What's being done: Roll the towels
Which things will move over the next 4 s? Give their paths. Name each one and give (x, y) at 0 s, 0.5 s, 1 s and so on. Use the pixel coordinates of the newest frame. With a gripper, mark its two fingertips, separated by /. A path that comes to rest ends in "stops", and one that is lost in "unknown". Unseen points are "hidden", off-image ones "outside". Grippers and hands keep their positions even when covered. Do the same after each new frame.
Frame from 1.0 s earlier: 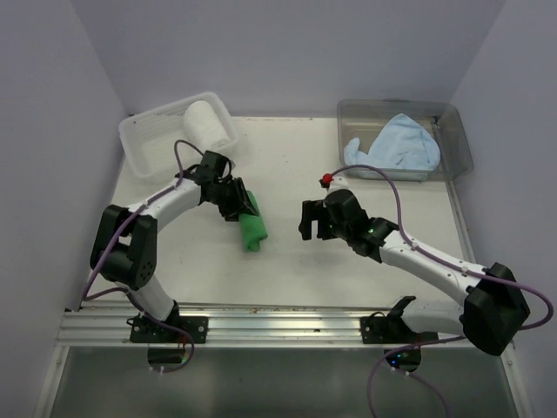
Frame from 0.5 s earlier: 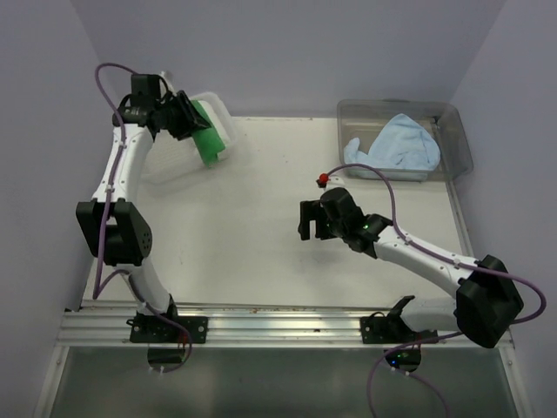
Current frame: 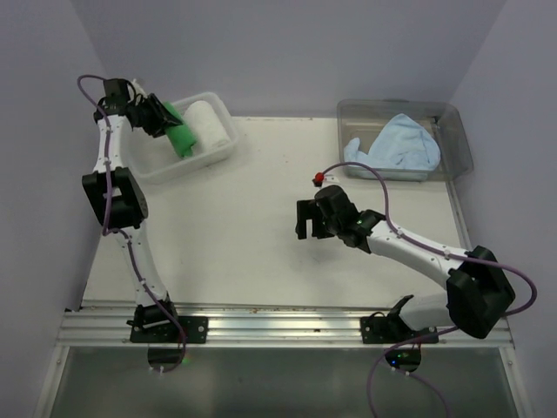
green rolled towel: (178, 130) (181, 144) (179, 155) (186, 152) stops
robot's left gripper: (176, 129)/(182, 123) (181, 148)/(187, 143) (179, 160)/(186, 155) (188, 155)/(194, 151) (184, 159)/(198, 148) (181, 160)/(198, 148) (174, 156)/(193, 143) (149, 139)/(175, 127) (200, 159)/(231, 157)
robot's right gripper: (297, 229)/(323, 226) (292, 230)/(317, 226) (290, 232)/(315, 228) (289, 233)/(314, 229) (289, 233)/(314, 229) (289, 233)/(314, 229) (289, 232)/(314, 229) (304, 223)/(332, 218) (324, 207)/(356, 206)

